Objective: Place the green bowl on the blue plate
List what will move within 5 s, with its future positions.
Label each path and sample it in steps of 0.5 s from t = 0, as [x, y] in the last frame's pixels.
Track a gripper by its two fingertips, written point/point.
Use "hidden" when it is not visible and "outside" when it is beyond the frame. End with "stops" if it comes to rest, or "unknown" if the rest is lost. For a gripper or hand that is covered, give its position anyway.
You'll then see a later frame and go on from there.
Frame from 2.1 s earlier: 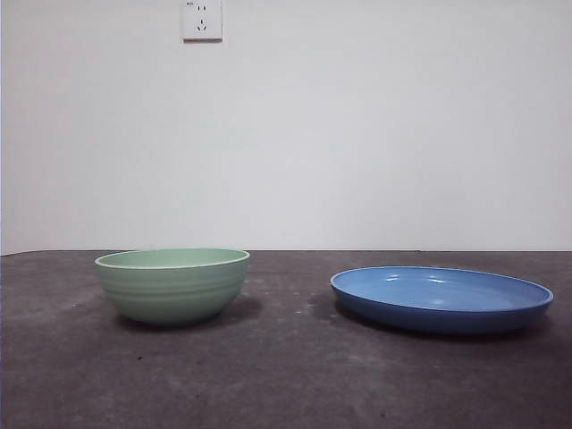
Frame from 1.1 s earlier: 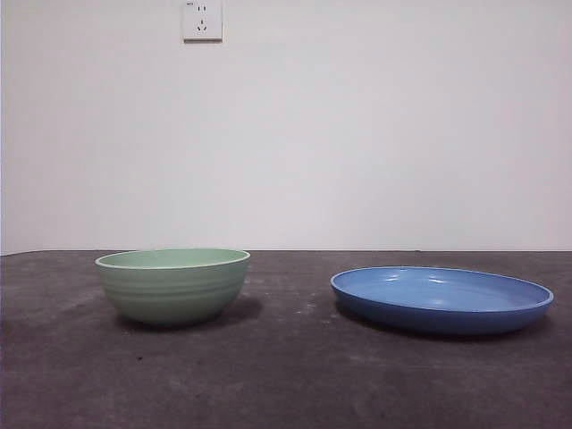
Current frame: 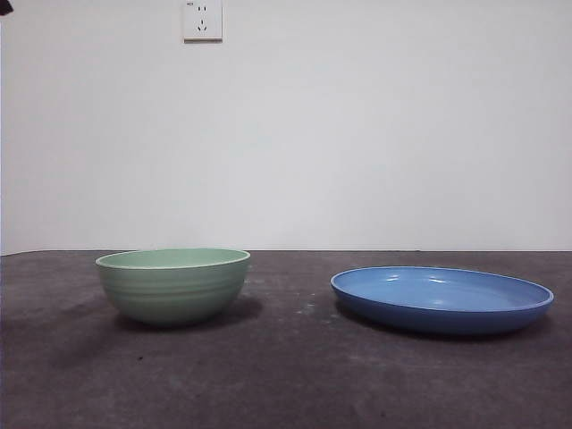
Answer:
green bowl: [173, 286] [173, 286] [173, 286] [173, 286] [173, 286] [173, 284] [190, 256] [238, 174] [322, 132] [392, 198] [427, 259]
left gripper: [10, 12]/[54, 0] [38, 18]/[90, 1] [37, 118]/[108, 76] [74, 209]/[147, 188] [86, 277]/[151, 265] [105, 285]/[143, 277] [130, 250]/[145, 248] [178, 175]/[190, 170] [262, 145]/[273, 137] [330, 205]/[340, 200] [362, 261]/[372, 257]

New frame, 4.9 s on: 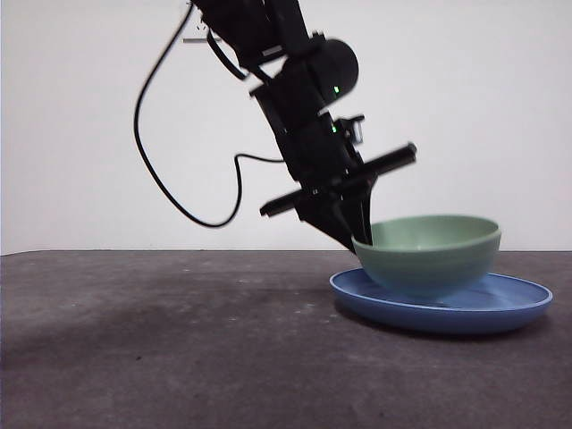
green bowl: [426, 256] [429, 265] [430, 276] [430, 278] [432, 278] [431, 278] [431, 278] [431, 278] [431, 278] [429, 278] [426, 277]
left gripper: [361, 258]/[372, 255] [363, 266]/[374, 262] [356, 270]/[385, 261] [340, 243]/[376, 232] [248, 79]/[287, 55] [147, 44]/[177, 10] [112, 26]/[139, 0] stops
right gripper: outside outside outside outside outside outside outside [550, 186]/[570, 206] [527, 258]/[564, 274] [518, 290]/[547, 300] [520, 292]/[532, 295]

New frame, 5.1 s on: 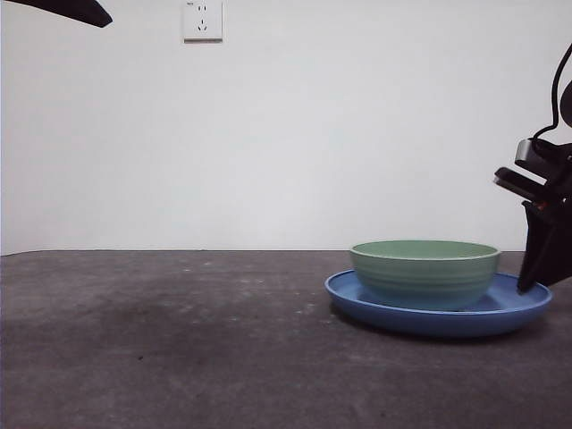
green bowl: [425, 277] [389, 218] [301, 204] [269, 270] [268, 274] [265, 277] stops
blue plate: [438, 302] [399, 240] [307, 229] [275, 297] [273, 299] stops
right gripper: [520, 292]/[529, 294] [481, 235]/[489, 239] [394, 225]/[402, 229] [365, 286]/[373, 289] [376, 233]/[392, 242] [395, 146]/[423, 164] [460, 36]/[486, 69] [505, 0]/[529, 21] [509, 0]/[533, 17] outside outside

